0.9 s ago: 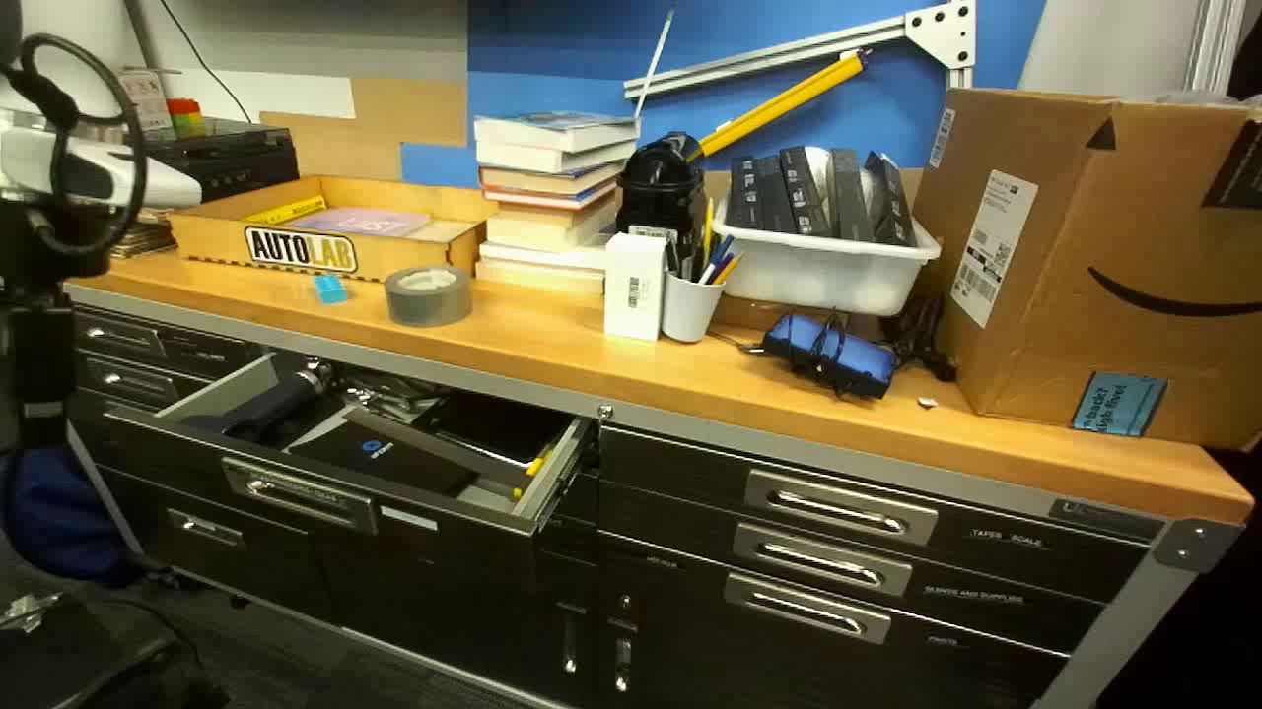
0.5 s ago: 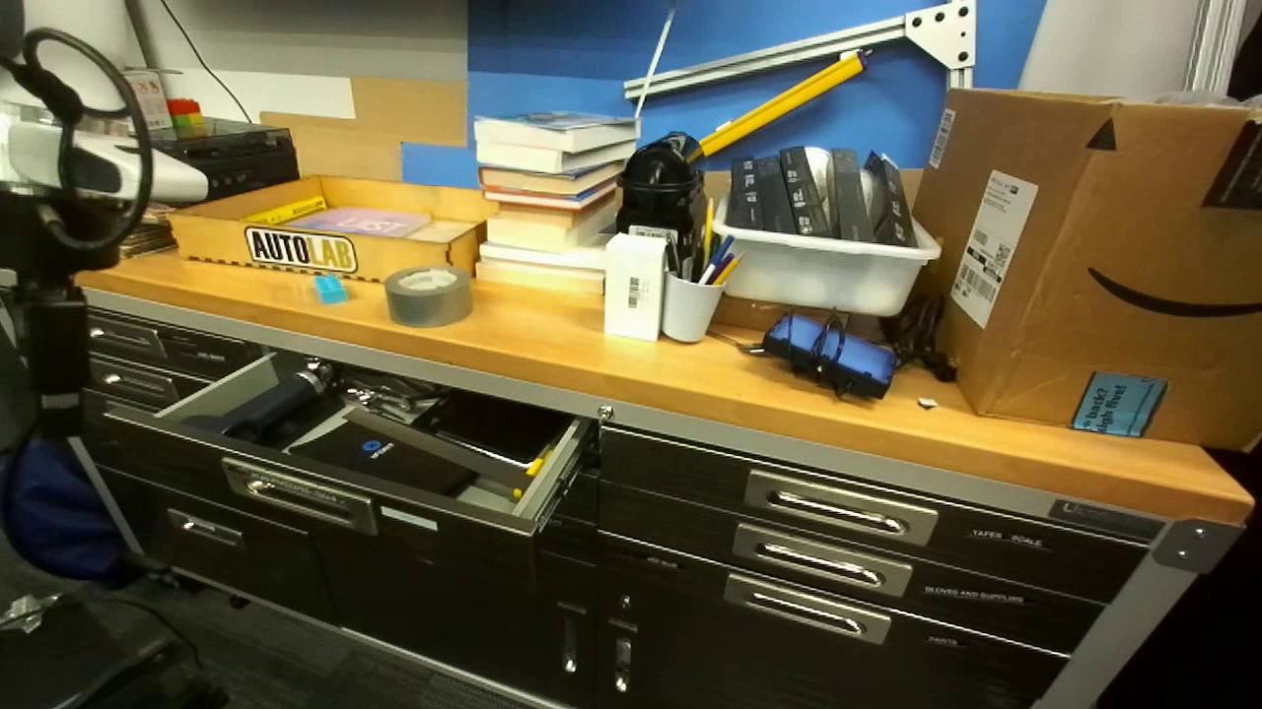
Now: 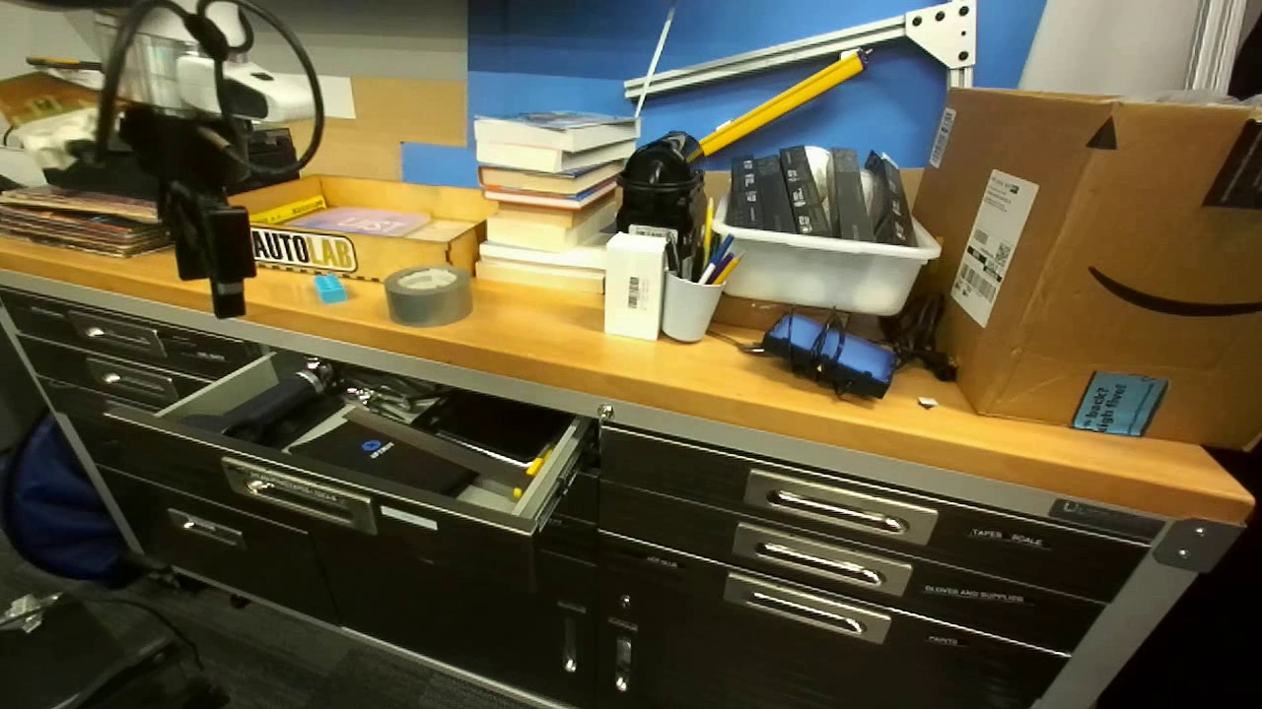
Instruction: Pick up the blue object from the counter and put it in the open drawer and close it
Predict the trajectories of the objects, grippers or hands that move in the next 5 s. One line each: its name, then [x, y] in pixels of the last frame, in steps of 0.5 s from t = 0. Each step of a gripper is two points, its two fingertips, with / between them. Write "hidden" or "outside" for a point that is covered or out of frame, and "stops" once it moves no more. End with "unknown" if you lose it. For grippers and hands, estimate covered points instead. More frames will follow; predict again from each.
small light blue object: [329, 288] [329, 288] [329, 288] [330, 288] [328, 290] [314, 299] [302, 370] [296, 437] [296, 437] hidden hidden
black drawer with metal handle: [357, 451] [357, 451] [357, 451] [357, 451] [357, 451] [357, 451] [357, 451] [357, 451] [357, 451] [362, 447] [377, 433]
gripper: [234, 316]/[199, 282] [300, 297]/[246, 281] [338, 294]/[283, 286] [340, 292]/[288, 284] [362, 287]/[313, 280] [354, 292]/[327, 287] [302, 304]/[300, 304] [294, 338]/[283, 333] [272, 433]/[247, 406] [256, 537]/[234, 488] [293, 529]/[285, 480]

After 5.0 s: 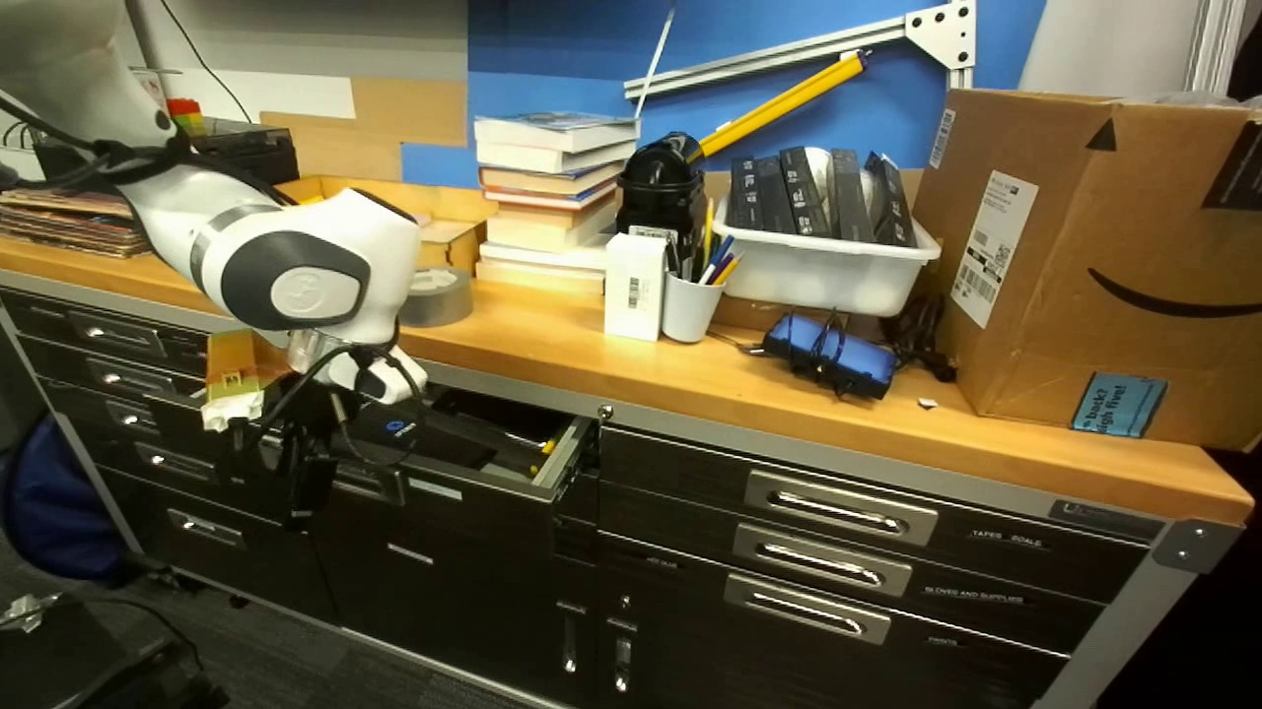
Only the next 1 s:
black drawer with metal handle: [377, 433] [408, 417] [420, 411]
gripper: [293, 529]/[285, 480] [361, 484]/[361, 439] [417, 462]/[422, 417]

